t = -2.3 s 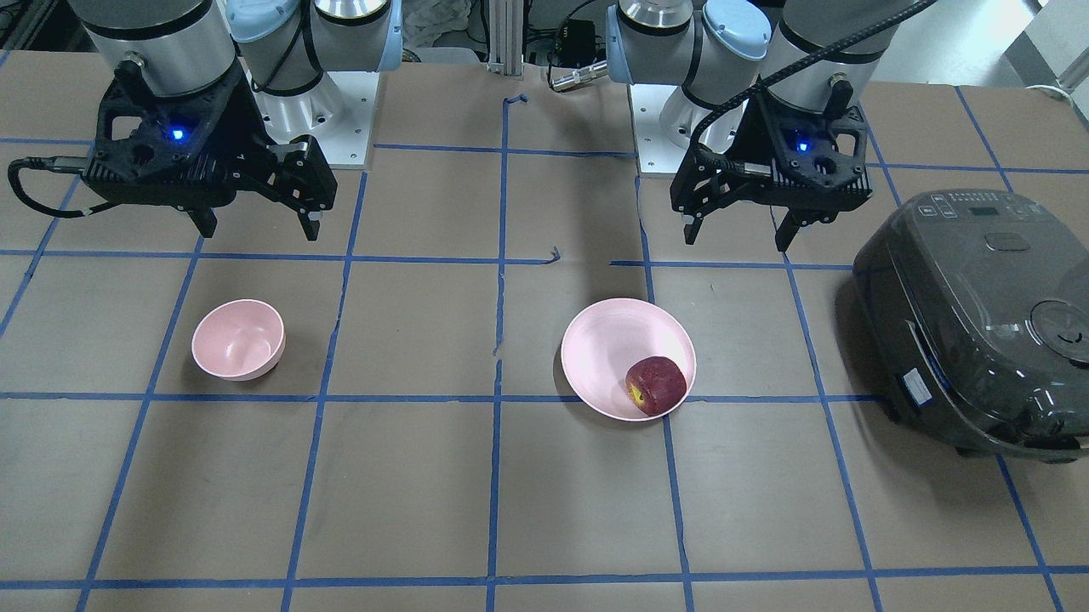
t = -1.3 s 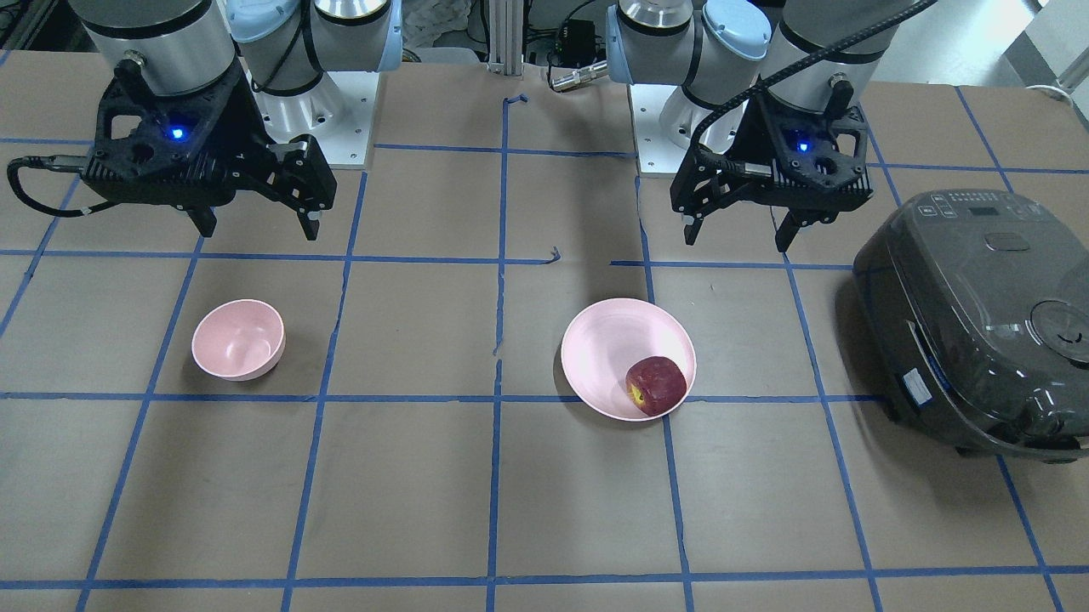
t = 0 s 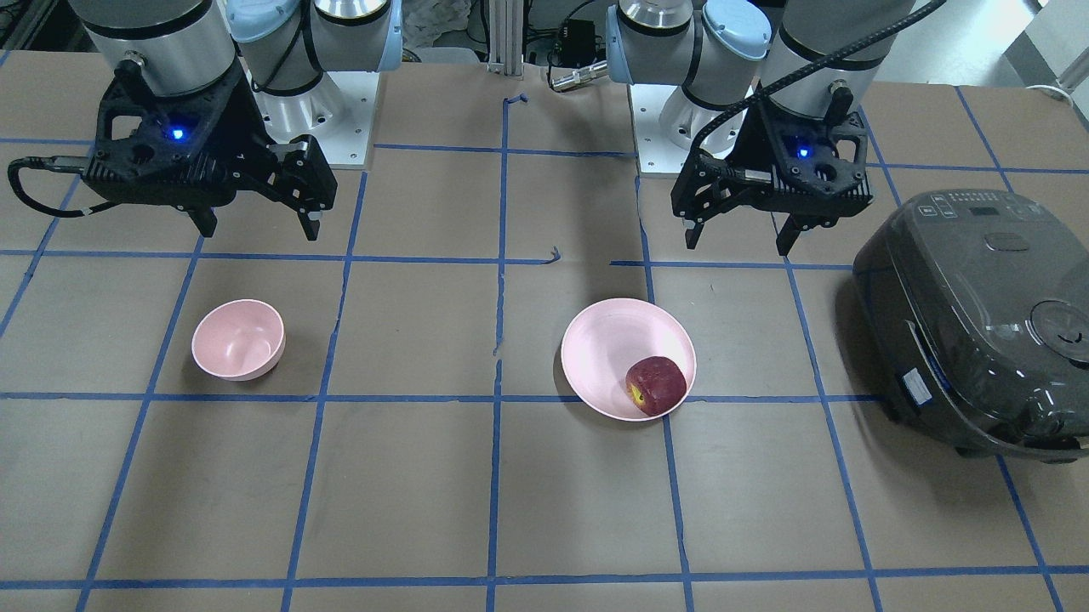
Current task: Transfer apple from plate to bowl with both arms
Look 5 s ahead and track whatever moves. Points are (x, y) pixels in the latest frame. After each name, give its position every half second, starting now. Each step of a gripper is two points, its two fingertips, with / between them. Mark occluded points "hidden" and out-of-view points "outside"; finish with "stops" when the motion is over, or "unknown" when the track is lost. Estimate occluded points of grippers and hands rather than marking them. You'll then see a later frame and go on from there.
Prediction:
red apple: (655, 384) (655, 384) (655, 384) (655, 384) (655, 384) (655, 384) (654, 380) (652, 374) (615, 356) (584, 341) (585, 340)
small pink bowl: (238, 338) (238, 338) (238, 338) (238, 338) (238, 338) (238, 338) (238, 338) (238, 338) (243, 339) (264, 342) (318, 347)
robot's left gripper: (775, 251)/(693, 246) (774, 256)/(692, 252) (756, 313)/(677, 312) (713, 368)/(643, 374) (692, 377)/(632, 394) (683, 371)/(629, 392) (676, 370)/(631, 386) (674, 369)/(630, 377) (632, 338)/(584, 335) (606, 333)/(556, 324) (607, 332)/(556, 323)
robot's right gripper: (311, 232)/(217, 229) (310, 232)/(216, 230) (312, 232)/(218, 229) (312, 231)/(218, 229) (265, 241)/(169, 234) (208, 263)/(117, 254) (183, 305)/(106, 298) (206, 335)/(141, 331) (238, 344)/(194, 343) (216, 354)/(212, 354) (287, 365)/(283, 364)

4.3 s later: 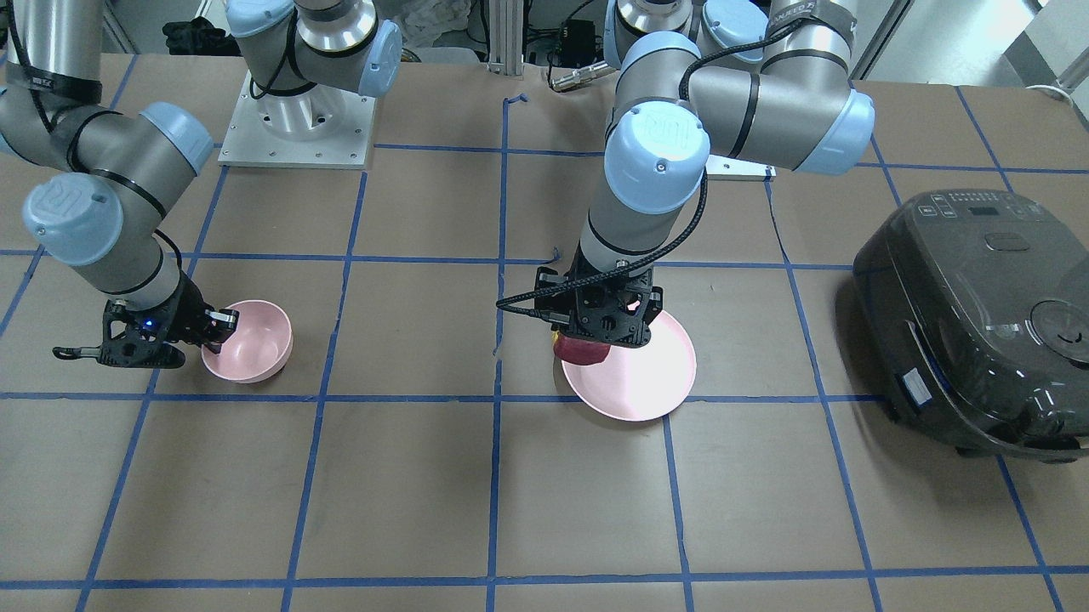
red apple: (584, 342) (585, 341) (586, 339) (580, 339) (515, 342) (451, 346) (429, 350) (419, 353) (409, 357) stops
small pink bowl: (247, 340) (300, 345) (354, 351) (402, 355) stops
robot's left gripper: (609, 334)/(559, 327) (606, 333)/(555, 323) (609, 331)/(558, 321) (613, 331)/(562, 320) (571, 330)/(522, 326) (475, 335)/(426, 336) (443, 338)/(396, 340) (438, 345)/(392, 347) (434, 347)/(386, 350) (440, 342)/(377, 345) (477, 338)/(411, 332)
robot's right gripper: (219, 348)/(213, 348) (247, 364)/(243, 364) (358, 355)/(355, 355) (374, 355)/(346, 353) (322, 322)/(247, 313) (289, 242)/(199, 232) (283, 222)/(191, 211) stops

